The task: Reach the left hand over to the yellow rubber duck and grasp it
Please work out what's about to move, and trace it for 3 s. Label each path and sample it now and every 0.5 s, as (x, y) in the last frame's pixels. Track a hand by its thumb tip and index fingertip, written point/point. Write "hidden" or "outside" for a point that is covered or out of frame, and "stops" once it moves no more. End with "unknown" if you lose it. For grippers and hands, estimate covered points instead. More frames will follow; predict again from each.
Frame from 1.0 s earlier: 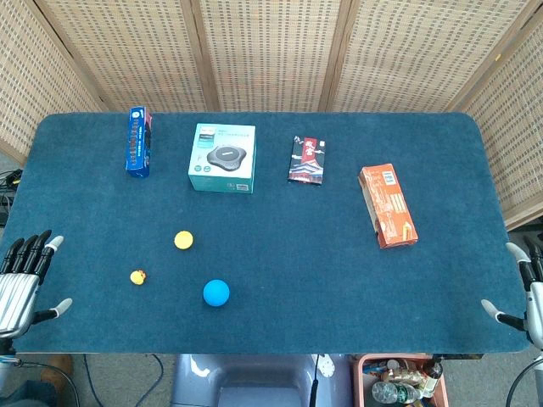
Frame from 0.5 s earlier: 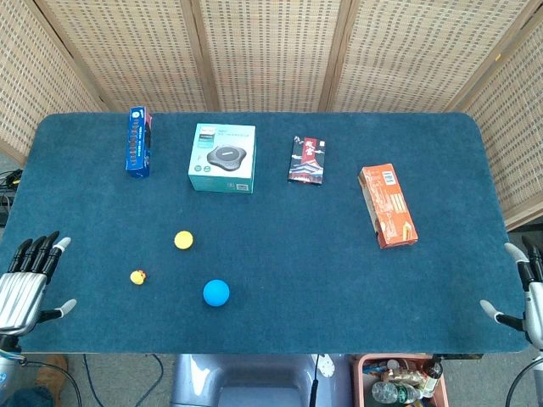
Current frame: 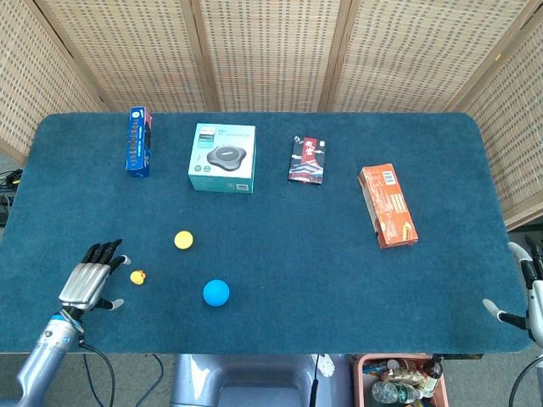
yellow rubber duck: (137, 276) (137, 276) (137, 276) (141, 265) (174, 240) (181, 239) (181, 238)
left hand: (122, 301)/(129, 262) (137, 293)/(141, 263) (138, 285)/(140, 270) (142, 274)/(143, 258) (175, 248)/(176, 232) (182, 246)/(184, 232) (182, 246)/(184, 231)

